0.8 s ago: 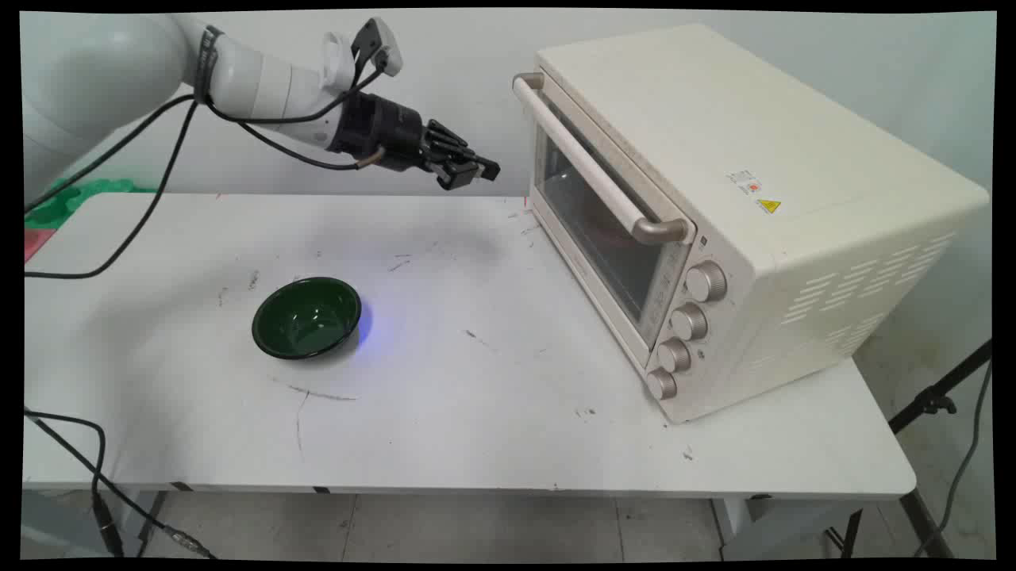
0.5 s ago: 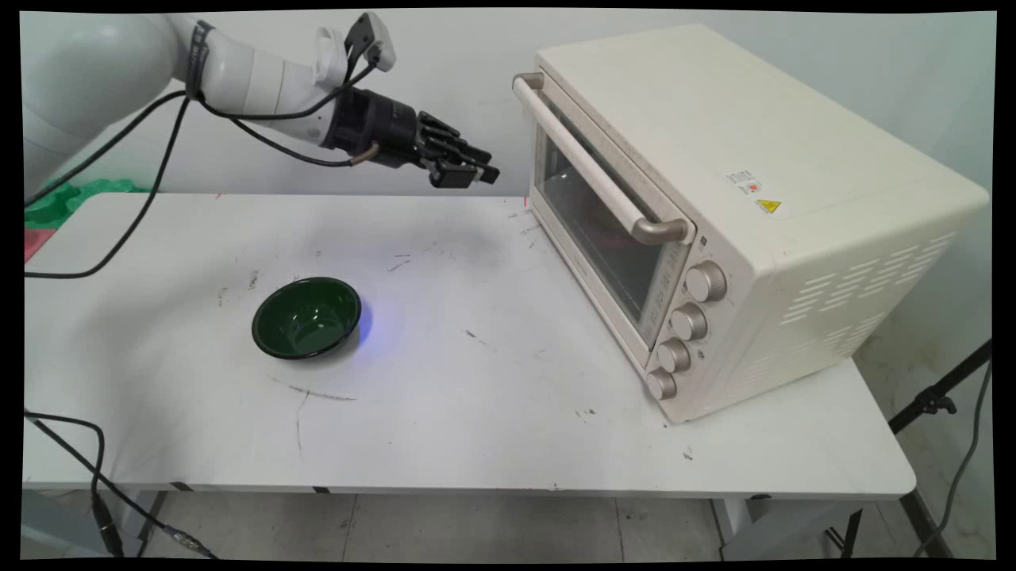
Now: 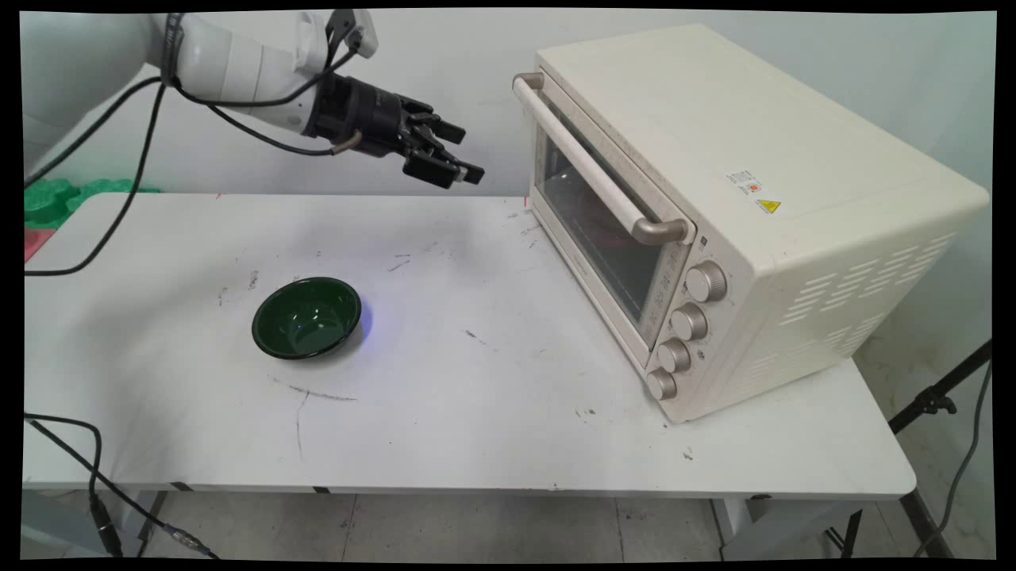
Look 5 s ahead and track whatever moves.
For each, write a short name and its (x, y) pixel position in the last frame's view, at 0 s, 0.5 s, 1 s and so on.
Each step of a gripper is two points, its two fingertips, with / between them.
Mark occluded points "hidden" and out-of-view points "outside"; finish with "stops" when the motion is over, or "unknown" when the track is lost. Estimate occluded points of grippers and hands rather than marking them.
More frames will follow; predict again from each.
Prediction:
oven door with glass window: (602, 214) (602, 214) (602, 214) (602, 214) (602, 214) (602, 214) (602, 214) (596, 217) (582, 226) (561, 240) (540, 254)
black robot gripper: (481, 176)/(463, 136) (499, 151)/(477, 111) (517, 126)/(491, 86) (538, 102)/(514, 69) (556, 90)/(542, 74) (564, 97)/(553, 88) (573, 111)/(562, 101) (565, 121)/(555, 113) (543, 136)/(534, 128) (510, 159)/(502, 151) (478, 183)/(471, 173)

